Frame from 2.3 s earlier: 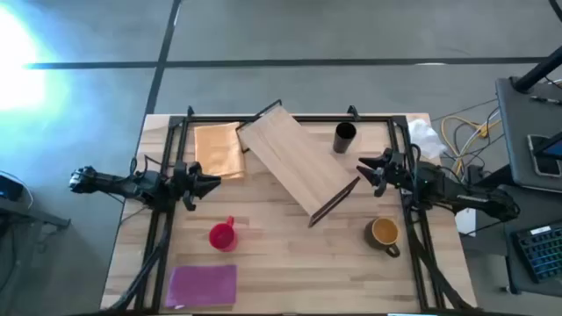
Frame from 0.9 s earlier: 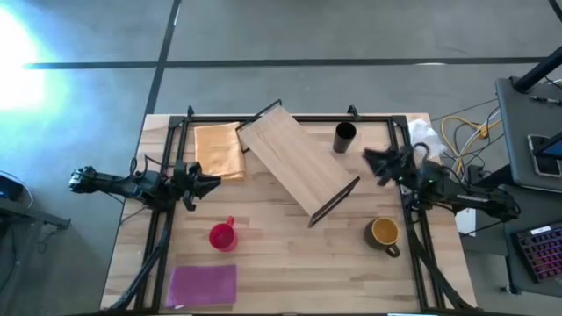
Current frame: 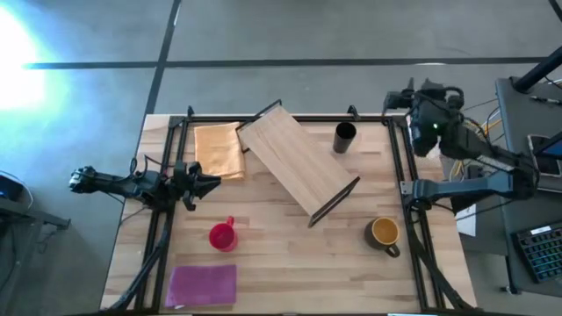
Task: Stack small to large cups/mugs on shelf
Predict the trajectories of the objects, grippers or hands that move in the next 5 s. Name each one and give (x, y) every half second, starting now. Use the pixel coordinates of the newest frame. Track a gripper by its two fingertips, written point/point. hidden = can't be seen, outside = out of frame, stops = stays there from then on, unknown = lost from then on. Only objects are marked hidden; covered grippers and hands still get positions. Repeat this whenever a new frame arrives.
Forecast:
small black cup: (344, 138) (344, 138) (344, 138) (344, 138) (344, 138) (345, 137) (345, 126) (343, 107) (327, 109) (308, 118) (292, 122)
robot's left gripper: (222, 181)/(222, 184) (222, 181)/(222, 184) (222, 182)/(222, 184) (222, 182)/(222, 184) (222, 182)/(222, 184) (222, 182)/(222, 184) (222, 182)/(222, 184) (222, 181)/(222, 184) (225, 201)/(224, 204) (221, 184)/(221, 188) (217, 165)/(218, 168)
robot's right gripper: (412, 77)/(426, 78) (387, 104)/(398, 102) (386, 128)/(401, 127) (357, 128)/(371, 125) (348, 131)/(359, 127) (349, 132)/(354, 130) (356, 124)/(356, 124) (355, 97)/(356, 97) (336, 104)/(336, 104) (321, 112)/(321, 112) (303, 114)/(303, 114)

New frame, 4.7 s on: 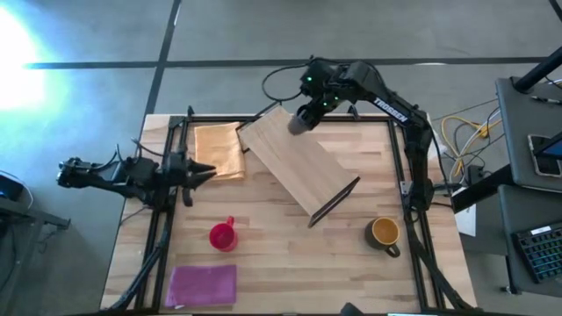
small black cup: (302, 121) (285, 122) (277, 126) (270, 128) (274, 123) stops
robot's left gripper: (219, 171)/(220, 174) (217, 164)/(218, 168) (208, 149)/(208, 152) (214, 142)/(216, 145) (225, 131)/(227, 133) (245, 129)/(246, 132) (262, 128)/(264, 131) (264, 132)/(265, 135) (263, 133)/(265, 136) (262, 136)/(263, 139) (257, 156)/(258, 159)
robot's right gripper: (312, 111)/(312, 111) (297, 111)/(297, 111) (297, 117)/(297, 117) (283, 115)/(283, 115) (286, 111)/(286, 111) (288, 112)/(288, 112) (285, 113)/(285, 113) (277, 120)/(278, 118) (276, 111)/(277, 109) (273, 107)/(276, 104) (311, 102)/(315, 98)

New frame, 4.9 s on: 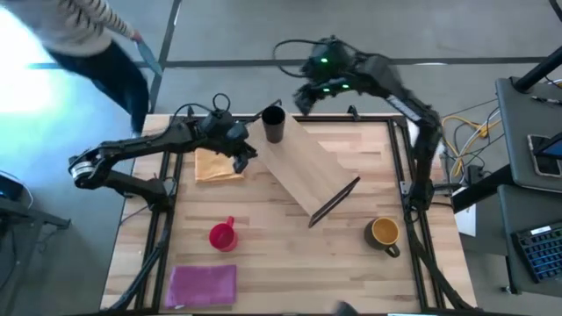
black mug with yellow interior: (382, 235) (382, 235) (382, 235) (382, 235) (379, 235) (377, 237) (375, 226) (365, 197) (323, 159) (300, 154) (300, 157)
robot's left gripper: (256, 151)/(257, 154) (256, 172)/(256, 175) (261, 194)/(260, 198) (263, 194)/(263, 197) (264, 189)/(264, 193) (264, 185)/(264, 188) (264, 182)/(264, 186) (264, 181)/(264, 184) (269, 166)/(270, 169) (280, 161)/(281, 164) (283, 163)/(285, 167)
robot's right gripper: (295, 97)/(298, 93) (347, 146)/(352, 143) (388, 214)/(394, 212) (392, 222)/(397, 220) (388, 224)/(397, 220) (385, 229)/(386, 228) (389, 223)/(389, 222) (372, 181)/(372, 181) (332, 146)/(332, 146) (307, 142)/(307, 141) (305, 146)/(305, 145)

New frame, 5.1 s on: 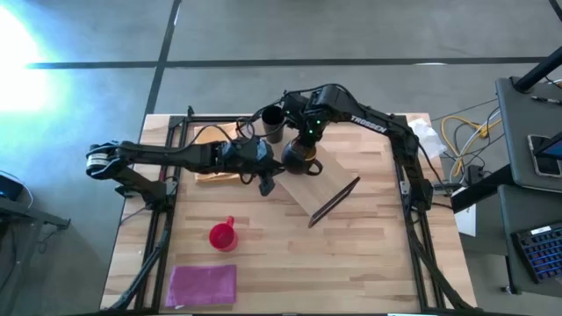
robot's right gripper: (304, 147)/(305, 145) (304, 148)/(306, 144) (306, 139)/(309, 134) (323, 131)/(324, 129) (329, 156)/(329, 156) (317, 167)/(317, 167) (309, 168)/(309, 168) (314, 169)/(314, 169) (324, 146)/(324, 146) (318, 142)/(318, 142) (319, 151)/(319, 151)

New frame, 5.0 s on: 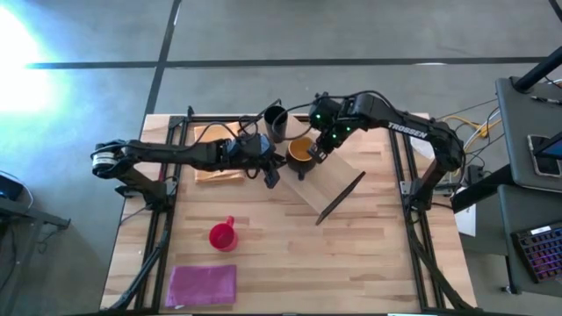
robot's left gripper: (285, 157)/(286, 160) (281, 152)/(283, 155) (279, 157)/(280, 160) (278, 158)/(280, 161) (282, 156)/(284, 159) (282, 155)/(284, 158) (278, 156)/(279, 159) (269, 153)/(270, 156) stops
robot's right gripper: (319, 151)/(319, 151) (321, 159)/(321, 159) (321, 158)/(321, 157) (317, 157)/(317, 157) (319, 164)/(319, 164) (313, 162)/(313, 162) (316, 163)/(316, 163) (315, 164)/(315, 164) (310, 163)/(310, 163) (316, 165)/(316, 165) (312, 167)/(312, 167)

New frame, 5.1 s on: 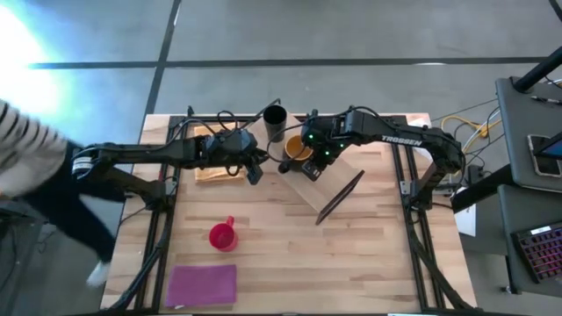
robot's left gripper: (267, 153)/(269, 156) (266, 155)/(268, 158) (267, 158)/(269, 161) (277, 157)/(279, 160) (281, 155)/(283, 158) (280, 154)/(282, 157) (270, 156)/(272, 159) (250, 182)/(251, 185) (237, 210)/(239, 213) (218, 224)/(220, 227) (216, 214)/(219, 216)
robot's right gripper: (312, 166)/(312, 166) (309, 164)/(309, 164) (315, 166)/(315, 166) (313, 164)/(313, 164) (313, 163)/(313, 163) (312, 161)/(312, 161) (316, 163)/(316, 163) (320, 167)/(320, 167) (319, 177)/(322, 173) stops

